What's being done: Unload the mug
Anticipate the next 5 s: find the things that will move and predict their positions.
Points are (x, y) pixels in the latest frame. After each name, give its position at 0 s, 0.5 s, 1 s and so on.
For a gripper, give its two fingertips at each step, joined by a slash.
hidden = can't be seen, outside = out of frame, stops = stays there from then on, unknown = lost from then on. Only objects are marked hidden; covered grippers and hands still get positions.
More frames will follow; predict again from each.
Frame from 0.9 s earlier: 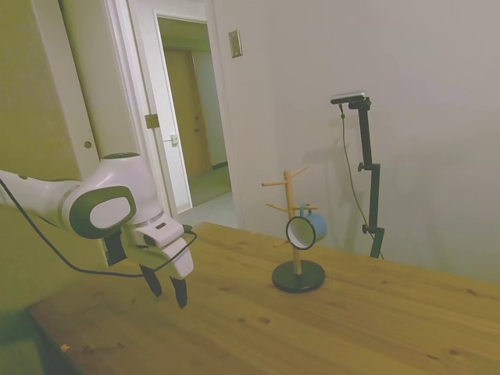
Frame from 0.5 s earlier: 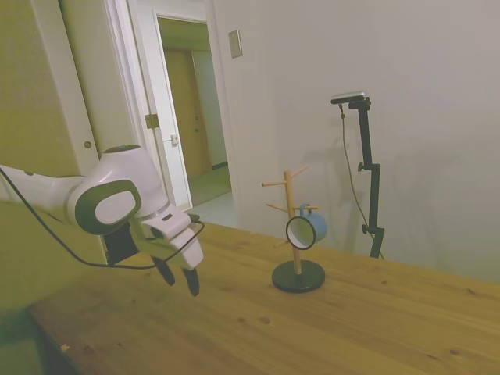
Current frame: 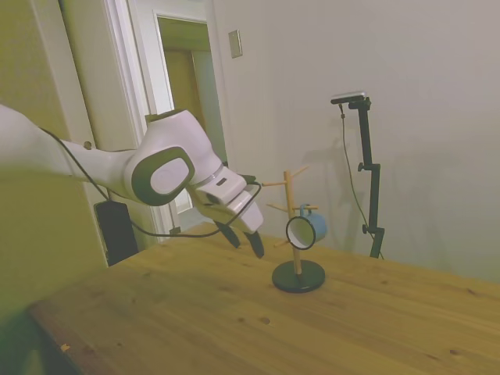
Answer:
blue enamel mug: (306, 230) (306, 230) (306, 230) (306, 230) (305, 229) (305, 228) (305, 229) (305, 228) (302, 229) (301, 236) (300, 244)
gripper: (261, 254)/(240, 245) (294, 248)/(271, 238) (319, 248)/(295, 238) (329, 244)/(305, 234) (332, 243)/(308, 233) (333, 241)/(309, 232) (326, 238)/(312, 233) (318, 236)/(313, 234) (314, 235)/(314, 235) (315, 230)/(315, 230) (328, 231)/(328, 231)

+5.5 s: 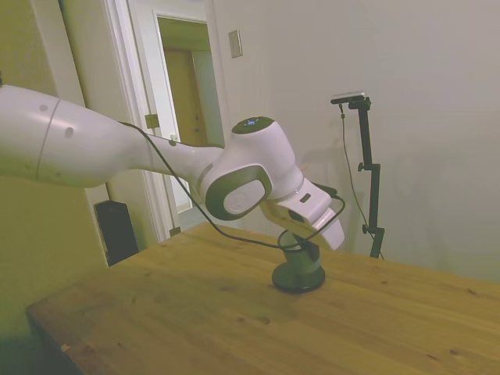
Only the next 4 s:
blue enamel mug: (299, 252) (255, 267) (229, 273) (225, 279) (226, 284) (226, 290) stops
gripper: (318, 257)/(318, 257) (273, 276)/(273, 276) (240, 275)/(240, 275) (235, 288)/(235, 288) (237, 291)/(237, 291) (237, 293)/(237, 293) (237, 293)/(237, 293) (239, 295)/(235, 293) (245, 285)/(233, 280)

